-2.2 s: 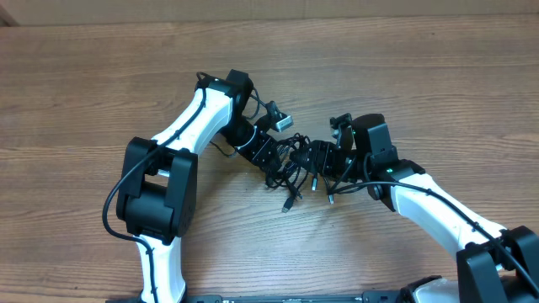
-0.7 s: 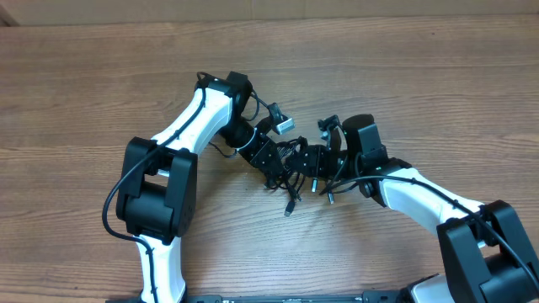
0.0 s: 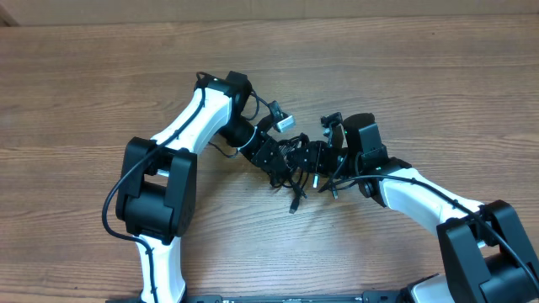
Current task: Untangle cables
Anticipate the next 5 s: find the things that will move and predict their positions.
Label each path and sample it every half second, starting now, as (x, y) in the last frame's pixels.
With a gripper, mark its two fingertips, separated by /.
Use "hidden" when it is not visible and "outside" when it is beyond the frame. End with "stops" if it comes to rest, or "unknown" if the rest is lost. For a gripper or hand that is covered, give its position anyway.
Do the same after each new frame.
black cable 1: (294, 161) (295, 160) (293, 162) (294, 165) (309, 173) (315, 177) (315, 177) (310, 186) (304, 194) stops
black cable 2: (292, 166) (294, 164) (295, 165) (301, 166) (316, 174) (322, 177) (322, 177) (317, 186) (312, 196) stops
black cable 3: (295, 162) (296, 161) (296, 163) (300, 165) (315, 172) (321, 175) (321, 175) (316, 184) (312, 194) stops
robot's left gripper: (284, 167)/(284, 167) (286, 167)/(286, 167) (274, 166)/(274, 166) (263, 161)/(266, 162) (241, 153)/(261, 159) (248, 135)/(272, 140) (277, 151)/(291, 154) (285, 168)/(290, 169) (283, 168)/(291, 169) (291, 176)/(298, 178) (293, 182)/(296, 183)
robot's right gripper: (291, 155)/(295, 157) (293, 154)/(293, 154) (323, 156)/(323, 156) (352, 170)/(352, 170) (359, 172)/(360, 172) (349, 162)/(366, 177) (336, 143)/(353, 156) (319, 168)/(322, 170) (324, 191)/(327, 192) (326, 196)/(329, 197) (326, 196)/(329, 197)

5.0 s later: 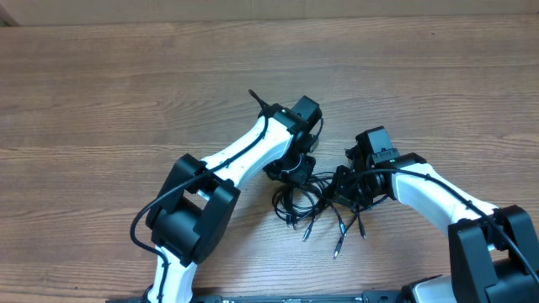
black cable 1: (305, 196) (306, 198) (307, 190) (310, 169) (296, 162) (287, 163) (287, 165) (286, 163) (282, 154) (278, 145) (282, 144)
black cable 2: (313, 198) (314, 199) (314, 194) (316, 173) (302, 163) (294, 163) (294, 164) (293, 162) (288, 154) (284, 145) (287, 144)
black cable 3: (312, 195) (313, 197) (313, 191) (314, 170) (301, 161) (292, 161) (292, 162) (291, 161) (287, 152) (283, 143) (286, 142)
robot's left gripper: (293, 182)/(296, 183) (292, 188)/(293, 188) (301, 167)/(301, 167) (309, 139)/(309, 139) (274, 131)/(274, 131) (246, 148)/(246, 148) (226, 159)/(252, 159) (254, 133)/(277, 134) (270, 151)/(274, 152) (276, 133)/(276, 133) (271, 109)/(271, 109)
robot's right gripper: (326, 196)/(329, 197) (325, 195)/(330, 198) (309, 193)/(330, 205) (313, 192)/(336, 204) (318, 191)/(343, 201) (318, 190)/(343, 201) (318, 189)/(343, 200) (318, 189)/(343, 199) (318, 189)/(343, 199) (303, 182)/(322, 190) (315, 154)/(324, 162)

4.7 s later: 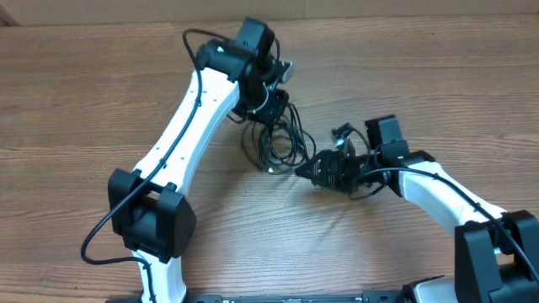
black cable 1: (276, 141) (286, 146) (296, 150) (289, 154) (260, 137) (231, 133) (218, 140) (220, 143) stops
black cable 2: (282, 141) (291, 146) (299, 150) (310, 135) (278, 127) (267, 136) (266, 141) (271, 144) stops
black cable 3: (281, 140) (290, 144) (298, 148) (309, 132) (279, 125) (270, 136) (272, 142) (277, 146) stops
robot's left gripper: (276, 116)/(276, 116) (278, 116)/(278, 116) (298, 128)/(298, 128) (283, 98)/(283, 98) (222, 70)/(222, 70) (180, 79)/(180, 79) (168, 111)/(170, 110) (174, 139)/(180, 135) (183, 149)/(183, 149) (189, 145)/(190, 145) (189, 145)/(190, 145)
robot's right gripper: (299, 171)/(312, 177) (316, 150)/(326, 158) (303, 147)/(316, 150) (322, 153)/(336, 158) (329, 157)/(343, 163) (341, 159)/(341, 159) (361, 163)/(361, 163) stops

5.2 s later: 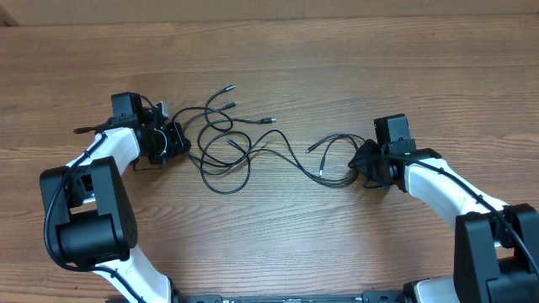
black cable 1: (221, 146) (221, 146) (221, 146) (222, 146) (222, 146) (222, 146) (222, 147) (221, 148) (219, 150) (254, 142) (299, 132)
black cable 2: (273, 148) (273, 148) (269, 150) (266, 151) (266, 151) (266, 151) (267, 151) (264, 153) (259, 155) (295, 157) (340, 158)
black cable 3: (278, 150) (278, 150) (274, 151) (270, 152) (270, 153) (270, 153) (270, 154) (267, 154) (262, 155) (289, 147) (324, 137)
robot's left gripper: (189, 145)/(190, 145) (189, 145)/(190, 145) (190, 145)/(190, 145) (190, 145)/(190, 145) (190, 145)/(190, 145) (187, 149)/(204, 139) (189, 140)/(212, 129) (187, 104)/(218, 87) (169, 111)/(204, 96) (169, 113)/(204, 98) (170, 116)/(205, 102)
robot's right gripper: (362, 163)/(362, 163) (362, 163)/(362, 163) (351, 156)/(351, 156) (295, 155)/(295, 155) (286, 157)/(292, 158) (271, 155)/(294, 159) (256, 127)/(283, 131) (229, 136)/(249, 135) (230, 158)/(234, 157) (251, 158)/(252, 158) (341, 133)/(341, 133)

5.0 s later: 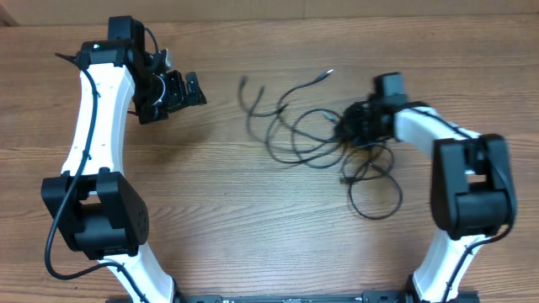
black cable 1: (299, 132) (328, 133) (328, 136) stops
black cable 2: (340, 158) (359, 162) (365, 167) stops
black cable 3: (324, 137) (350, 141) (350, 145) stops
robot's left gripper: (170, 116)/(205, 102) (204, 115)/(241, 107) (247, 116)/(286, 115) (268, 134)/(300, 136) (275, 134)/(303, 136) (279, 138)/(309, 140) (283, 136)/(314, 138) (286, 138)/(317, 142) (291, 139)/(314, 142) (298, 139)/(306, 140) (302, 147)/(302, 147)
robot's right gripper: (341, 133)/(341, 133) (363, 138)/(366, 142) (357, 132)/(365, 142) (328, 142)/(339, 150) (330, 141)/(343, 150) (333, 141)/(348, 153) (335, 140)/(351, 152) (337, 140)/(353, 152) (337, 140)/(354, 152) (340, 144)/(350, 151) (340, 151)/(340, 151)

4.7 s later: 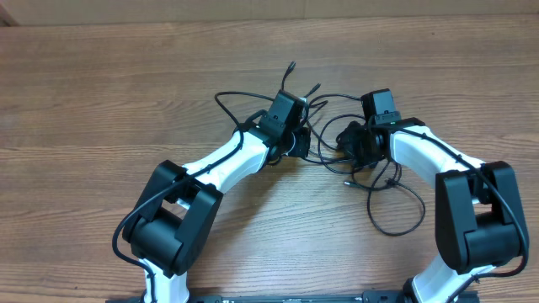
black cable 1: (328, 139) (327, 141) (327, 140) (324, 143) (323, 144) (322, 145) (321, 145) (320, 145) (320, 146) (300, 134) (256, 119)
black cable 2: (368, 168) (369, 164) (371, 164) (369, 164) (368, 163) (368, 164) (367, 165) (365, 166) (365, 167) (360, 168) (355, 169)
black cable 3: (351, 146) (349, 147) (350, 147) (349, 149) (347, 150) (347, 151) (346, 151) (343, 151) (342, 151) (332, 151) (324, 152)
robot's left gripper: (301, 141)/(301, 141) (301, 146)/(301, 146) (295, 144)/(295, 144) (293, 148)/(293, 148) (293, 149)/(293, 149) (292, 149)/(293, 149) (292, 150)/(293, 150) (292, 150)/(293, 150) (292, 150)/(292, 150) (273, 129)/(273, 129) (207, 27)/(207, 27)
robot's right gripper: (342, 148)/(346, 151) (340, 152)/(340, 152) (324, 149)/(325, 149) (322, 144)/(336, 154) (322, 156)/(322, 156) (317, 161)/(319, 163) (312, 157)/(312, 157) (303, 159)/(303, 159) (308, 162)/(308, 162) stops

